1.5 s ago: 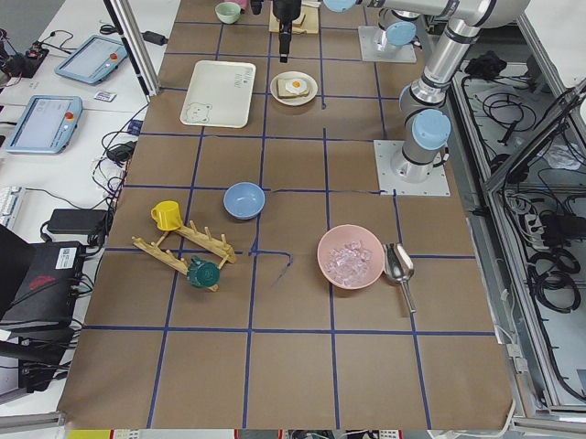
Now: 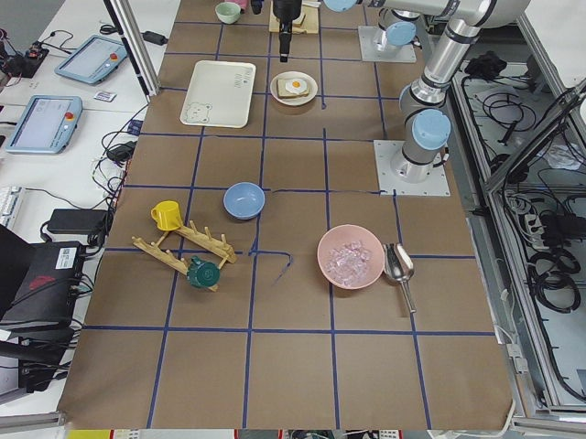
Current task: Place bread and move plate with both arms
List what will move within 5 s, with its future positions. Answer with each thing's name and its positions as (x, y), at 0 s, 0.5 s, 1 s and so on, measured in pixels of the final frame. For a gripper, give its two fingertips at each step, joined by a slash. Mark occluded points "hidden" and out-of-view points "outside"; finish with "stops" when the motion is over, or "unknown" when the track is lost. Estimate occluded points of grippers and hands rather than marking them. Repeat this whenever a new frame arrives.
robot's right gripper: outside outside outside outside outside outside (277, 6)/outside (278, 16)/(282, 8) (279, 21)/(283, 13) stops

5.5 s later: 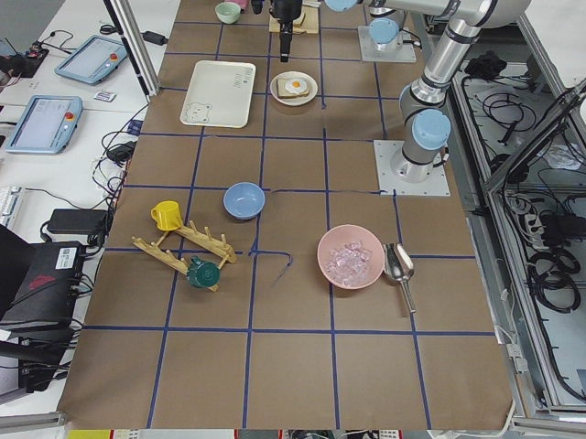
plain bread slice: (297, 19) (297, 19) (297, 19) (297, 26) (297, 33) (297, 42) (300, 60) (300, 74) (298, 77) stops
robot's left gripper: (284, 63)/(285, 44) (284, 63)/(285, 44) (284, 63)/(285, 44) (284, 63)/(285, 44) (284, 63)/(285, 44) (284, 63)/(285, 44) (284, 63)/(285, 44) (284, 65)/(284, 45) (286, 66)/(286, 47) (286, 66)/(286, 47) (283, 77)/(284, 58)
robot's right gripper: (280, 24)/(283, 19) (281, 21)/(282, 20) (283, 16)/(284, 16) (284, 6)/(284, 5) (280, 16)/(280, 15) (284, 44)/(284, 44) (288, 67)/(288, 67) (288, 74)/(289, 73) (285, 81)/(286, 80) (273, 79)/(281, 69) (263, 45)/(269, 33)

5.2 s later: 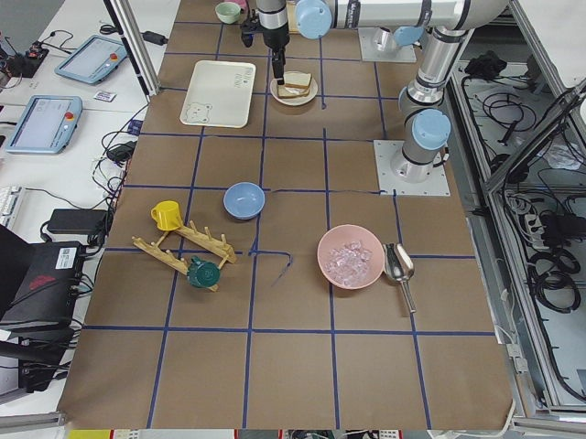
round cream plate: (294, 89) (294, 89) (294, 89) (294, 89) (294, 89) (292, 87) (290, 84) (287, 81) (276, 71) (257, 67) (236, 74)
bread slice with fried egg: (293, 88) (293, 88) (293, 88) (293, 88) (293, 88) (292, 86) (289, 84) (287, 81) (276, 71) (257, 67) (237, 75)
robot's left gripper: (282, 85)/(282, 66) (279, 107)/(279, 88) (288, 105)/(283, 87) (292, 104)/(286, 86) (295, 108)/(290, 93) (297, 109)/(294, 99) (296, 104)/(296, 102) (293, 96)/(292, 96) (284, 86)/(284, 85) (256, 84)/(256, 84) (231, 91)/(231, 90)
robot's right gripper: (263, 33)/(266, 20) (280, 11)/outside (285, 1)/outside outside outside stops

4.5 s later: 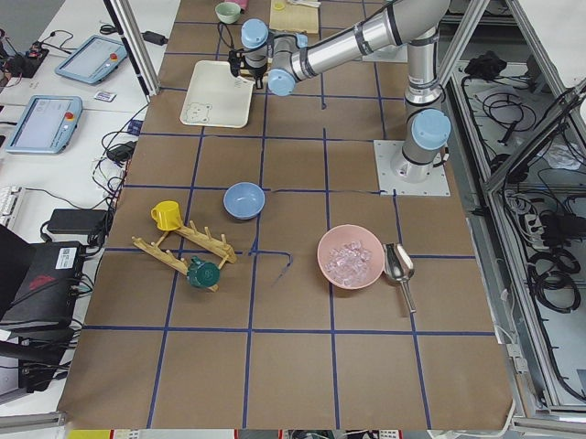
round cream plate: (258, 67) (237, 74) (222, 80) (221, 84) stops
bread slice with fried egg: (258, 67) (237, 74) (223, 81) (222, 85) stops
robot's left gripper: (258, 84)/(258, 84) (232, 90)/(232, 90) (225, 99)/(225, 98) (225, 104)/(225, 103) (224, 106)/(221, 92) (235, 82)/(231, 60) (263, 69)/(259, 46) (276, 74)/(275, 54) (268, 64)/(271, 44) (268, 69)/(270, 52) (268, 69)/(270, 52)

